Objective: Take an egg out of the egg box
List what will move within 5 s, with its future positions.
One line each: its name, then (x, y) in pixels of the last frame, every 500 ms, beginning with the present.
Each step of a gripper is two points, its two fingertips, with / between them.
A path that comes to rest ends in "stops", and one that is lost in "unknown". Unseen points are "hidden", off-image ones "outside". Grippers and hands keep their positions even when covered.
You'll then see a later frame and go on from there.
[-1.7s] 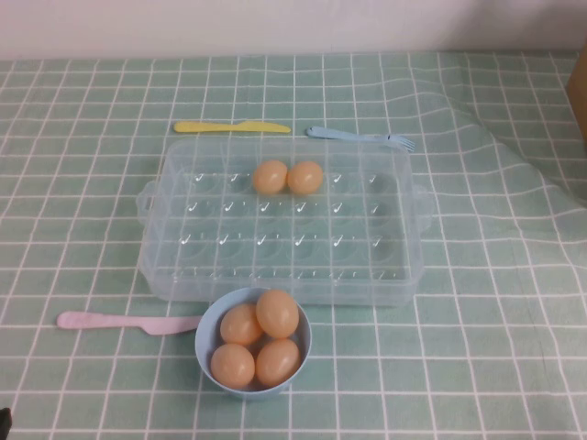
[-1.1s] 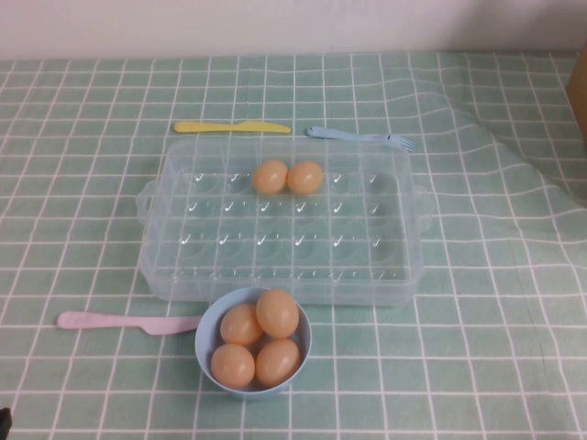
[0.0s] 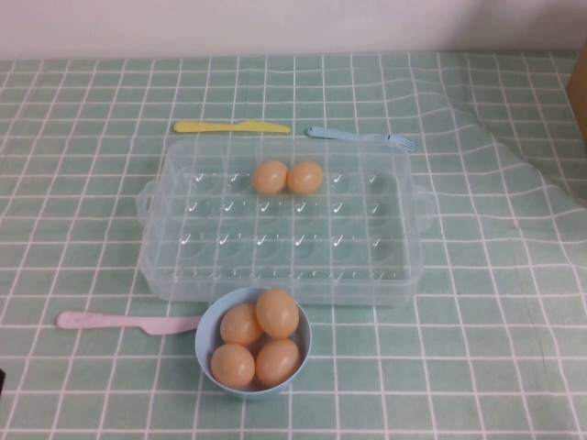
robot's left gripper: outside outside (79, 255)/(79, 255) (227, 189)/(227, 189) (271, 170)/(279, 175) (263, 156)/(293, 174) (249, 166)/(276, 189) (249, 160)/(275, 183) (249, 169)/(275, 192) (250, 167)/(276, 189) (250, 162)/(276, 184)

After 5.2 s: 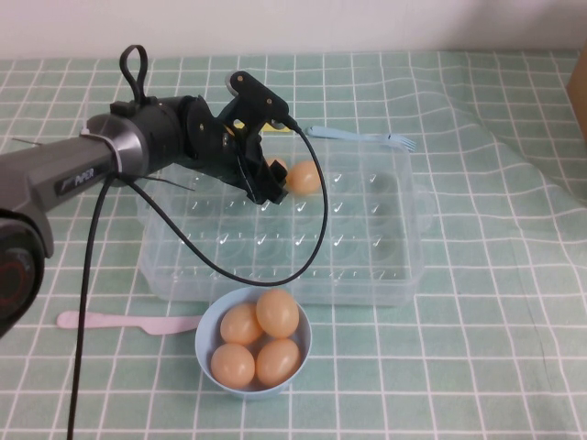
brown egg: (271, 174) (270, 172) (270, 171) (254, 171) (197, 243) (211, 304) (222, 316) (217, 326) stops
robot's left gripper: (251, 162)/(278, 184) (254, 166)/(277, 185) (256, 171)/(274, 186) (243, 165)/(263, 180) (178, 234)/(207, 248) (180, 315)/(211, 325) (209, 314)/(238, 325) (204, 299)/(246, 316) (180, 246)/(194, 253) (104, 280)/(104, 280) (94, 304)/(94, 304)

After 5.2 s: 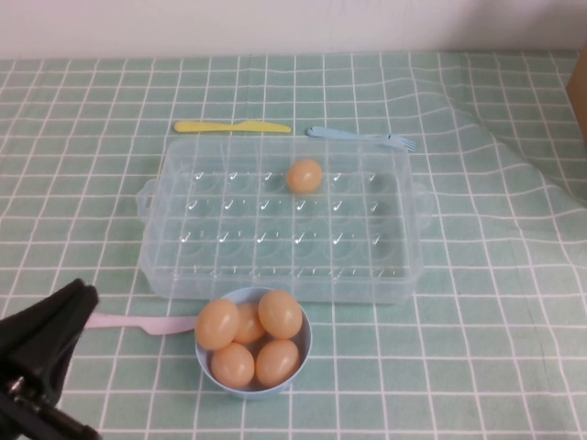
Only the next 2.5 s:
robot's left gripper: (88, 291)/(88, 291) outside outside outside stops

